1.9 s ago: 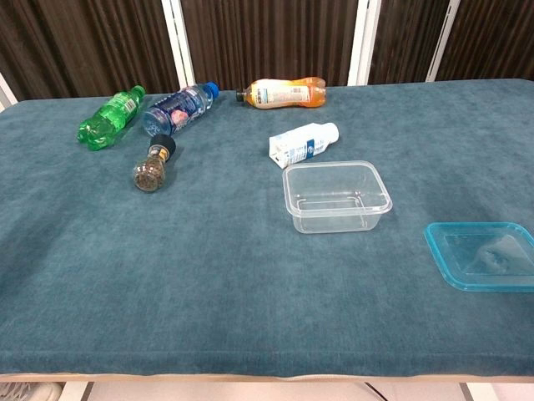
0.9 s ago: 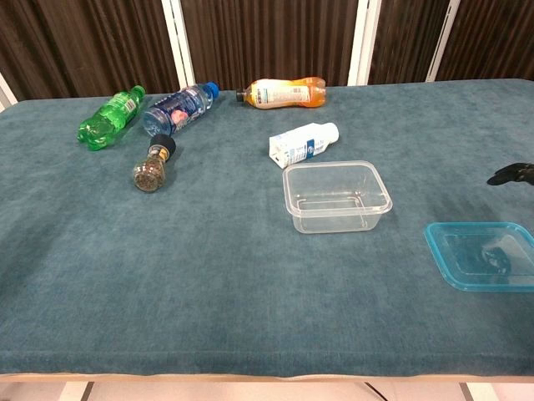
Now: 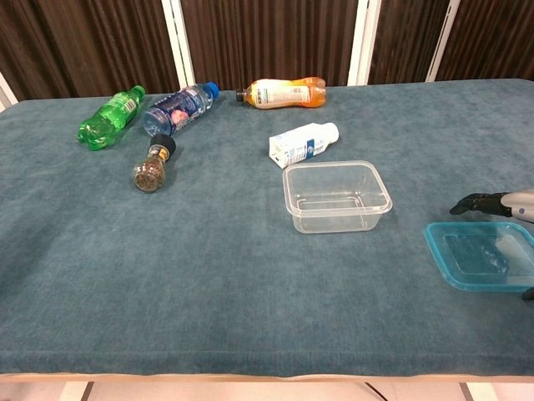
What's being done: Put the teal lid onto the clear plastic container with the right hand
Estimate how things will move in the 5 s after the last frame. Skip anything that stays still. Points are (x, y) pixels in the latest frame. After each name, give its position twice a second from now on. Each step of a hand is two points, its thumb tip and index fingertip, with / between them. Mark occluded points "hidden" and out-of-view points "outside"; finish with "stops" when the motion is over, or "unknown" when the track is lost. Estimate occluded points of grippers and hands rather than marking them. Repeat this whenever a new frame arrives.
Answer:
teal plastic lid: (490, 256) (490, 257) (485, 243) (479, 204) (417, 173) (352, 172) (334, 175) (328, 179) (331, 184) (335, 186) (330, 186)
right hand: (522, 297)/(450, 212) (516, 299)/(447, 216) (508, 287)/(447, 205) (500, 253)/(443, 164) (436, 220)/(384, 135) (370, 213)/(324, 138) (350, 215)/(307, 143) (344, 218)/(302, 147) (346, 220)/(312, 164) (350, 220)/(314, 163) (351, 220)/(311, 146)

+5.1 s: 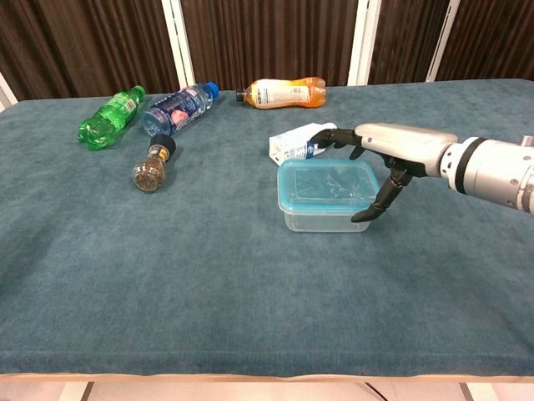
right hand: (351, 221)/(310, 142) (365, 217)/(320, 139) (352, 176)/(325, 140) (339, 182)/(317, 150) (338, 196)/(315, 166) (335, 192)/(316, 174) (337, 184)/(318, 177) (331, 186)/(306, 150) (304, 204)/(278, 170) (304, 216)/(275, 182) (309, 223)/(278, 187)

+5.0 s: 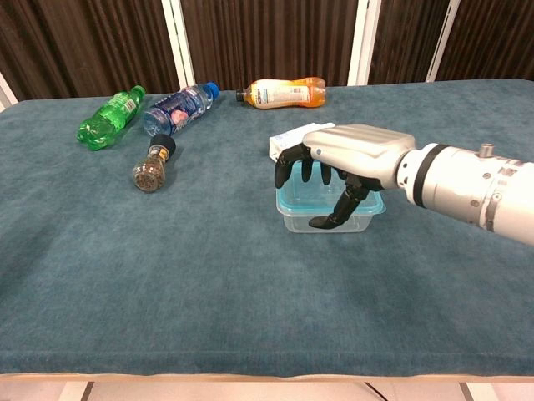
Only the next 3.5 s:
right hand: (309, 223)/(278, 187) (315, 234)/(282, 199) (306, 244)/(273, 209) (310, 245)/(276, 209) (313, 242)/(280, 207) (315, 242)/(282, 207) (320, 228)/(286, 188) (419, 199)/(369, 118)

